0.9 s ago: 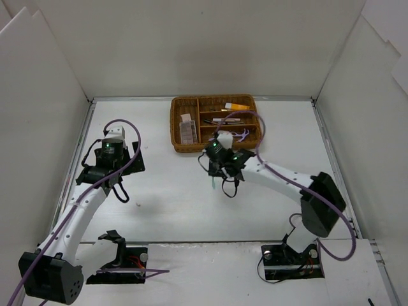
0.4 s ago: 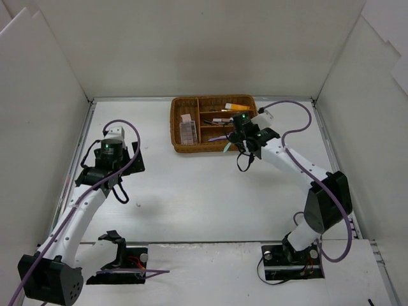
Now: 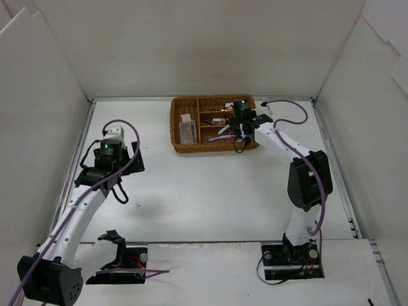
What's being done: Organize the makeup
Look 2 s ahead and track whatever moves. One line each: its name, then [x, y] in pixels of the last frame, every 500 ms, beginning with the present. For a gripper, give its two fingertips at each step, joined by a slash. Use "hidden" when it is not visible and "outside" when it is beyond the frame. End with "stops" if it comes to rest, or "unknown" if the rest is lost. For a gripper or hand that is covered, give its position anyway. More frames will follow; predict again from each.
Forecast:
mint green eyebrow razor: [226, 128] [219, 137] stops
robot's left gripper: [118, 167]/[141, 162] [118, 167]/[141, 162] [117, 166]/[141, 162] [113, 165]/[137, 161] [106, 170]/[130, 166]
robot's right gripper: [231, 124]/[231, 125] [224, 121]/[226, 127] [229, 121]/[237, 128] [278, 144]/[302, 151] [289, 159]/[314, 167]

